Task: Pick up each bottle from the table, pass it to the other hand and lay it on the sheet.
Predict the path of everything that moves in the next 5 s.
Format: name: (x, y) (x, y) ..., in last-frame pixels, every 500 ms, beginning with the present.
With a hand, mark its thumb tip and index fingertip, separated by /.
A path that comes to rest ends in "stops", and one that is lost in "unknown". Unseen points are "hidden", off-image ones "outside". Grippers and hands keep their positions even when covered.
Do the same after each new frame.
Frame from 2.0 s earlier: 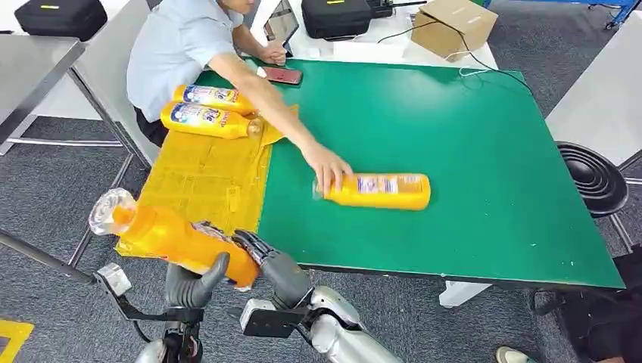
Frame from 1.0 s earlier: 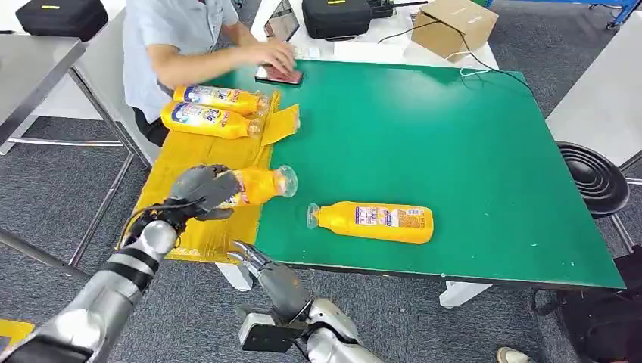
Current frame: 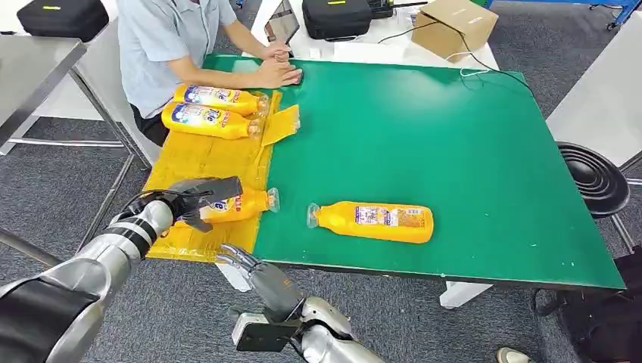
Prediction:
orange detergent bottle: (217, 207) (215, 206) (215, 206) (215, 206) (215, 206) (214, 196) (205, 161) (203, 145) stops
orange detergent bottle: (373, 222) (373, 222) (373, 222) (373, 222) (373, 222) (373, 222) (372, 214) (372, 212) (371, 207) (337, 214) (323, 206)
left robot hand: (211, 229)/(214, 183) (228, 221)/(220, 172) (223, 182)/(215, 127) (204, 198)/(175, 146) (201, 253)/(161, 199) (231, 267)/(189, 203) (250, 261)/(210, 192) (258, 257)/(222, 186) (263, 255)/(230, 183) (241, 251)/(200, 194) (229, 255)/(188, 203)
right robot hand: (236, 312)/(218, 257) (233, 315)/(216, 259) (232, 319)/(215, 263) (277, 293)/(285, 220) (364, 258)/(407, 201) (387, 247)/(425, 190) (385, 235)/(409, 188) (383, 228)/(403, 187) (385, 223)/(399, 191) (364, 239)/(371, 203) (347, 239)/(359, 198)
human hand on the left: (292, 67)/(301, 74) (290, 70)/(300, 76) (283, 61)/(290, 69) (243, 48)/(250, 56) (203, 121)/(196, 138) (201, 177)/(184, 193) (195, 153)/(177, 165) (190, 136)/(174, 149) (194, 97)/(186, 113) (240, 60)/(240, 72) (260, 57)/(266, 69)

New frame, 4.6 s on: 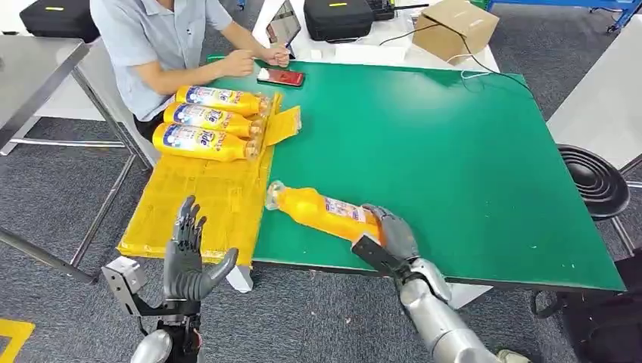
orange detergent bottle: (329, 216) (321, 204) (313, 192) (288, 218) (263, 245) (256, 254) (262, 251) (261, 243) (253, 226) (235, 179) (224, 166)
left robot hand: (236, 250)/(193, 197) (227, 256)/(187, 204) (218, 263)/(181, 212) (242, 268)/(211, 205) (267, 273)/(242, 199) (278, 272)/(257, 202) (280, 267)/(261, 212) (278, 256)/(257, 213) (269, 236)/(239, 201) (250, 195)/(226, 156) (239, 184)/(223, 143)
right robot hand: (358, 243)/(364, 206) (344, 238)/(357, 196) (330, 234)/(350, 185) (312, 255)/(326, 205) (295, 276)/(302, 224) (289, 284)/(291, 232) (292, 283)/(290, 232) (286, 285)/(286, 229) (268, 291)/(275, 221) (276, 280)/(288, 200) (278, 277)/(285, 194)
human hand on the left: (251, 53)/(253, 64) (263, 58)/(270, 70) (275, 62)/(287, 76) (274, 67)/(284, 80) (273, 71)/(280, 83) (273, 71)/(280, 82) (273, 67)/(283, 78) stops

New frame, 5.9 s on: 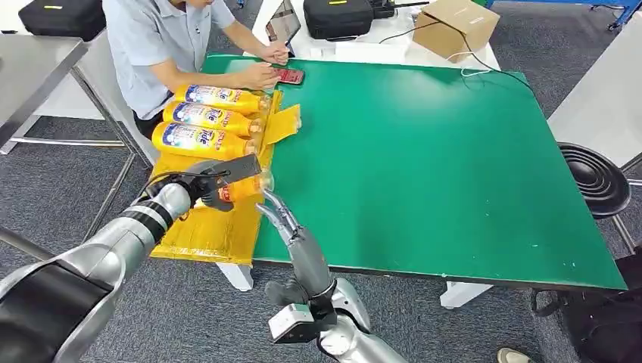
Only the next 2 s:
orange detergent bottle: (216, 191) (216, 199) (216, 207) (217, 213) (217, 213)
left robot hand: (231, 208)/(229, 165) (238, 200)/(229, 152) (246, 193)/(229, 139) (249, 199)/(224, 138) (235, 254)/(199, 186)
right robot hand: (268, 288)/(257, 206) (268, 292)/(257, 211) (269, 296)/(258, 216) (277, 299)/(272, 220) (319, 292)/(344, 220)
human hand on the left: (272, 66)/(281, 77) (270, 60)/(277, 70) (268, 55)/(274, 64) (266, 48)/(271, 55) (265, 36)/(270, 41)

